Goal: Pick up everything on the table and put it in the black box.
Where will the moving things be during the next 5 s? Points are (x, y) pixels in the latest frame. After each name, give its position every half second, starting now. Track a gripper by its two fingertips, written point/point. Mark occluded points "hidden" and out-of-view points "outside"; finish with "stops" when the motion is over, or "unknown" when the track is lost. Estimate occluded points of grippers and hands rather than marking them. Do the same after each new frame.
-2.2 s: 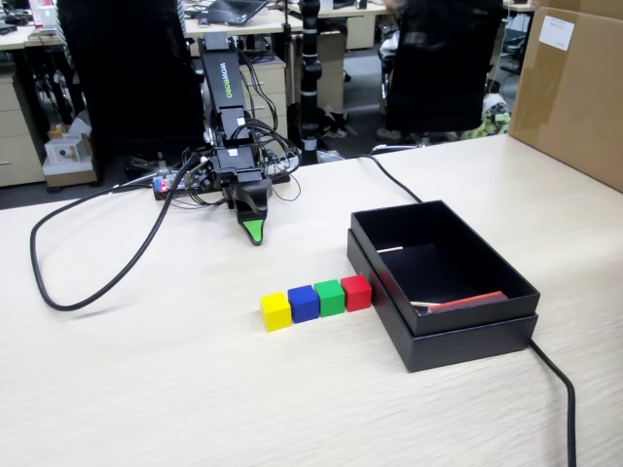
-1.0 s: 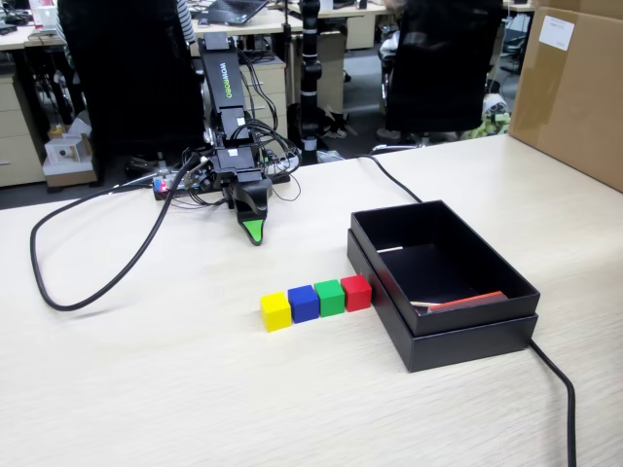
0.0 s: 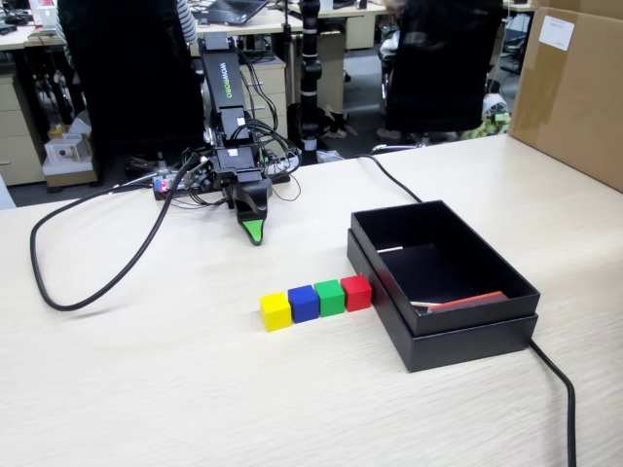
yellow cube: (275, 311) (275, 311) (275, 311) (275, 311) (275, 311) (275, 311) (275, 311) (275, 311) (275, 311) (275, 311) (323, 285)
black robot gripper: (257, 244)/(262, 218) (257, 244)/(262, 218) (257, 244)/(262, 218) (256, 243)/(262, 220) (252, 238)/(261, 230) (250, 239)/(259, 235) (248, 240)/(258, 241) (256, 262)/(265, 270) (264, 284)/(272, 298) (273, 306)/(279, 327) (318, 282)/(330, 299)

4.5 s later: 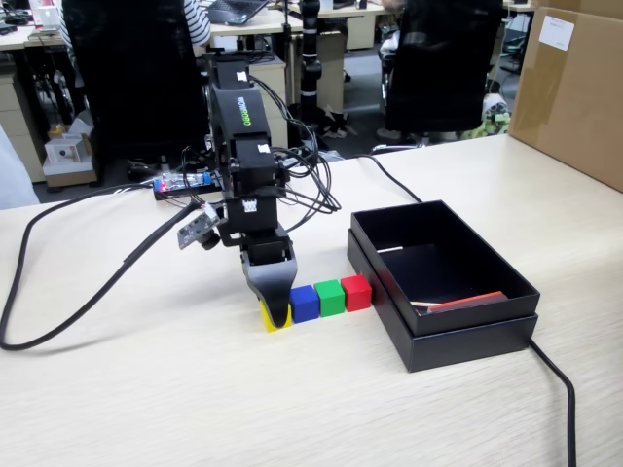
yellow cube: (275, 311) (323, 285) (370, 258) (408, 238) (407, 248) (406, 258) (405, 266) stops
blue cube: (303, 304) (303, 304) (303, 304) (303, 304) (303, 304) (303, 304) (303, 304) (303, 304) (303, 304) (296, 280) (313, 247)
black robot gripper: (273, 306)/(279, 327) (318, 282)/(330, 299) (363, 257)/(382, 271) (393, 237)/(417, 248) (363, 235)/(387, 245) (332, 234)/(357, 242) (303, 239)/(327, 249) (286, 272)/(303, 292) (297, 299)/(309, 321) (291, 283)/(298, 299) (305, 253)/(315, 265)

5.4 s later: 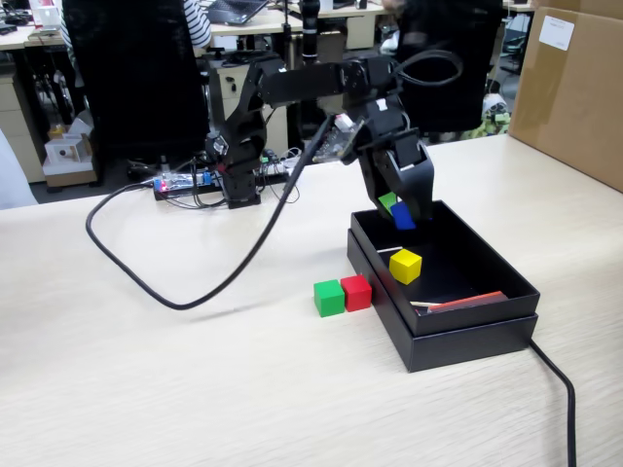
blue cube: (407, 213) (426, 240) (418, 242) (409, 244) stops
green cube: (329, 298) (329, 298) (329, 298) (329, 298) (329, 298) (333, 284) (343, 251) (355, 229) (379, 254) (403, 279) (408, 284)
black robot gripper: (394, 215)/(422, 226) (416, 240)/(440, 252) (385, 222)/(412, 221) (354, 204)/(384, 191) (329, 253)/(351, 262) (319, 273)/(336, 294) (329, 251)/(346, 265) (342, 236)/(360, 243) (366, 248)/(391, 249) (389, 260)/(422, 256) (360, 257)/(389, 261)

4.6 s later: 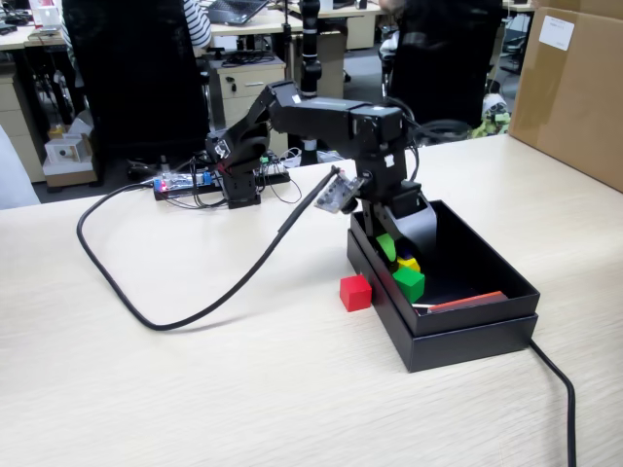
red cube: (356, 293) (356, 293) (356, 293) (356, 293) (356, 293) (343, 280) (401, 226) (407, 257) (408, 259) stops
black robot gripper: (393, 263)/(428, 257) (352, 255)/(380, 262) (311, 248)/(331, 267) (327, 267)/(350, 288) (344, 294)/(357, 315) (333, 285)/(341, 301) (386, 231)/(407, 243) (392, 259)/(411, 273) (335, 239)/(347, 241) (278, 219)/(282, 208) (262, 233)/(267, 214)

